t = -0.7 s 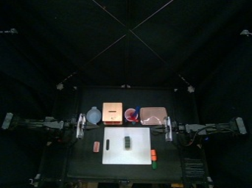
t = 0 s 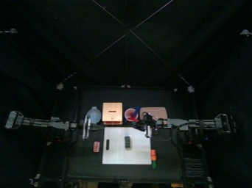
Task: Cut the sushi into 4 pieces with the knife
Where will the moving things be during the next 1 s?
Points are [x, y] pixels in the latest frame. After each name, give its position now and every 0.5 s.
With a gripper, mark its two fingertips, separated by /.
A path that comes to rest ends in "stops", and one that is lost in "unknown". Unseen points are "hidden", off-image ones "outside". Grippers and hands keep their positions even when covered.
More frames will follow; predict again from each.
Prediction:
robot's right gripper: [136, 127]/[136, 124] [131, 128]/[132, 118] [133, 125]/[133, 116]

